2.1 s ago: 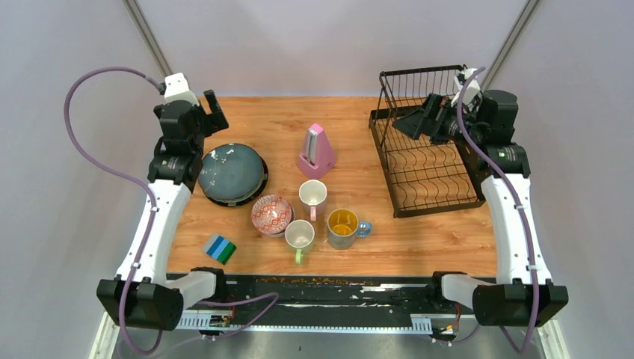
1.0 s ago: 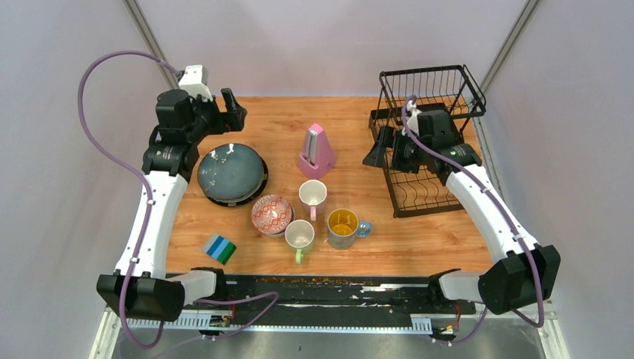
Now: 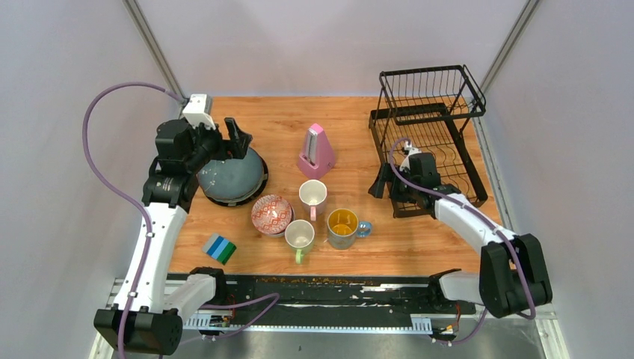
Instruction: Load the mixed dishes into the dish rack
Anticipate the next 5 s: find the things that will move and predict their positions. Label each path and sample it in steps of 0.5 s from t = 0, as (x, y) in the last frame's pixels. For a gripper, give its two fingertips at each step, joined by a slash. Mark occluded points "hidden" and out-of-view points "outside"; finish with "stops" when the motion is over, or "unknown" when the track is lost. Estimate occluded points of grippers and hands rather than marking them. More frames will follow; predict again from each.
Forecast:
black wire dish rack: (428, 141) (423, 144) (423, 144) (423, 144) (417, 145) (407, 146) stops
pink metronome: (316, 152) (316, 152) (316, 152) (316, 152) (316, 152) (315, 149) (312, 145) (309, 140) (306, 135) (303, 130) (300, 126)
robot's left gripper: (222, 134)/(250, 135) (223, 136)/(250, 137) (225, 136)/(252, 138) (238, 145)/(262, 148) (243, 148)/(266, 151) (241, 148)/(265, 151) (232, 149)/(258, 150) (229, 149)/(256, 149) (229, 152)/(255, 151) (225, 152)/(252, 152) (218, 159)/(246, 157)
robot's right gripper: (368, 191)/(391, 195) (371, 205)/(386, 207) (377, 103)/(402, 105) (364, 81)/(387, 87) (353, 94)/(375, 93) (347, 82)/(373, 78) (304, 149)/(327, 143) (299, 156)/(326, 161) (298, 156)/(323, 162) (289, 143)/(313, 146) (278, 129)/(301, 131)

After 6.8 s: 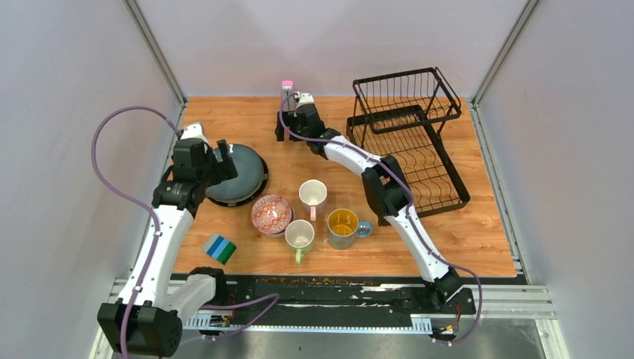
robot's left gripper: (203, 174)/(231, 165) (205, 183)/(232, 172) (212, 184)/(238, 173) (215, 184)/(240, 172) (246, 171)/(268, 167) (285, 170)/(305, 173) (295, 177)/(313, 181) (298, 183)/(310, 187) (304, 187)/(310, 189) (307, 188)/(307, 188) (305, 187)/(305, 187)
robot's right gripper: (279, 131)/(302, 128) (282, 133)/(304, 129) (278, 138)/(298, 133) (284, 158)/(302, 153) (315, 180)/(337, 173) (346, 172)/(373, 168) (365, 166)/(392, 168) (368, 165)/(396, 169) stops

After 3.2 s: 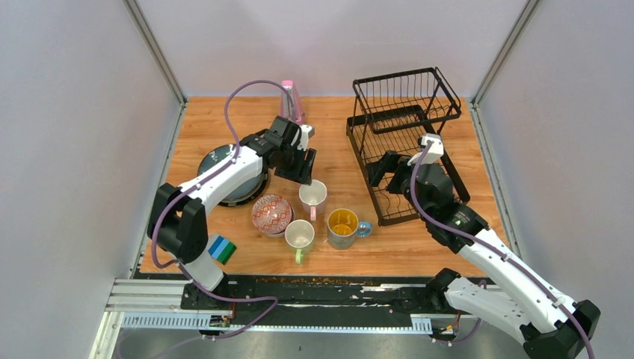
pink mug: (313, 198) (313, 198) (313, 196) (314, 194) (313, 187) (311, 168) (321, 165) (328, 165) (332, 168) (336, 171) (337, 172)
robot's left gripper: (295, 178)/(311, 183) (300, 185)/(310, 188) (305, 188)/(308, 189) (307, 188)/(307, 188) (303, 179)/(303, 179) (297, 162)/(297, 162) (308, 151)/(308, 151) (314, 150)/(314, 150) (318, 154)/(318, 154) (325, 158)/(325, 158) (325, 157)/(325, 157)
robot's right gripper: (366, 166)/(394, 168) (369, 165)/(397, 170) (368, 166)/(397, 171) (372, 164)/(400, 170) (369, 165)/(397, 172) (355, 172)/(382, 177) (351, 164)/(366, 173) (355, 162)/(357, 168) (354, 166)/(351, 170) (350, 163)/(346, 170) (348, 162)/(342, 169)

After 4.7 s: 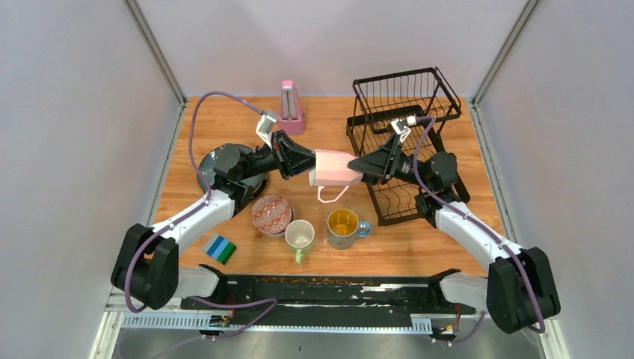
pink mug: (337, 172) (337, 173) (338, 174) (338, 174) (339, 174) (342, 175) (349, 177) (362, 179) (379, 175) (394, 177) (400, 183)
robot's left gripper: (325, 158)/(325, 158) (326, 158)/(326, 158) (326, 159)/(326, 159) (326, 158)/(326, 158) (326, 155)/(327, 158) (324, 154)/(328, 160) (324, 160)/(330, 165) (318, 164)/(329, 169) (307, 152)/(325, 161) (301, 157)/(320, 163) (295, 154)/(316, 160)
robot's right gripper: (348, 163)/(343, 170) (348, 161)/(341, 169) (347, 163)/(340, 172) (346, 166)/(340, 172) (345, 166)/(341, 173) (347, 169)/(345, 177) (353, 169)/(354, 180) (365, 170)/(369, 183) (378, 172)/(391, 183) (389, 167)/(412, 175) (395, 173)/(421, 178)

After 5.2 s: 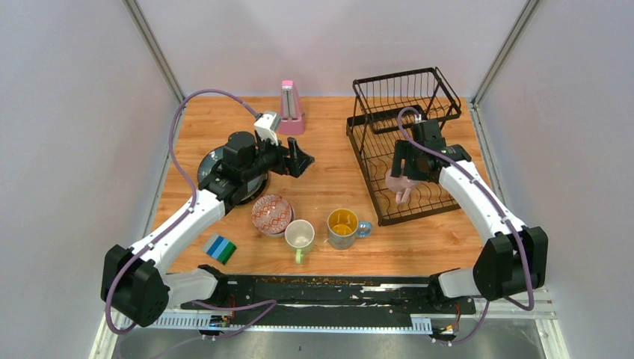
pink mug: (401, 184) (400, 189) (399, 189) (399, 189) (398, 186) (398, 186) (398, 186) (398, 186) (400, 179) (398, 169) (391, 157)
robot's left gripper: (291, 151)/(313, 158) (289, 151)/(312, 158) (289, 151)/(312, 158) (290, 151)/(312, 158) (290, 154)/(312, 161) (290, 155)/(312, 162) (294, 155)/(315, 162) (299, 159)/(319, 166) stops
robot's right gripper: (395, 174)/(421, 177) (392, 181)/(418, 183) (390, 182)/(416, 182) (390, 182)/(416, 182) (388, 178)/(418, 179) (395, 175)/(420, 179) (398, 182)/(416, 192) (399, 185)/(410, 195) (398, 180)/(406, 187) (396, 171)/(405, 175) (392, 159)/(399, 163)

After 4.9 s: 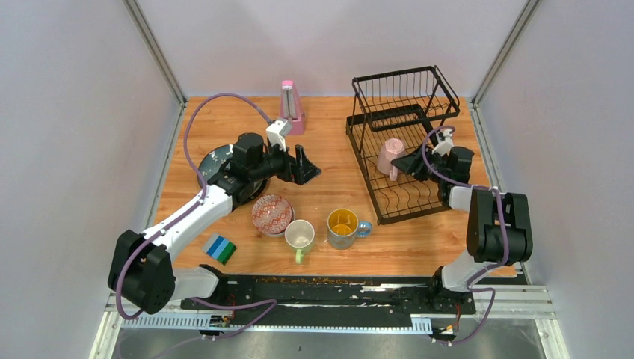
pink mug: (391, 158) (389, 153) (388, 152) (387, 149) (383, 141) (380, 135) (380, 135) (372, 135) (366, 134) (364, 132) (364, 126)
robot's right gripper: (393, 161)/(400, 164) (391, 160)/(396, 165) (403, 159)/(408, 166) (399, 154)/(402, 163) (391, 140)/(394, 148) (393, 140)/(396, 149) (398, 123)/(399, 132) (383, 124)/(384, 133) (385, 136)/(387, 145) (373, 137)/(375, 145) (372, 130)/(374, 138)

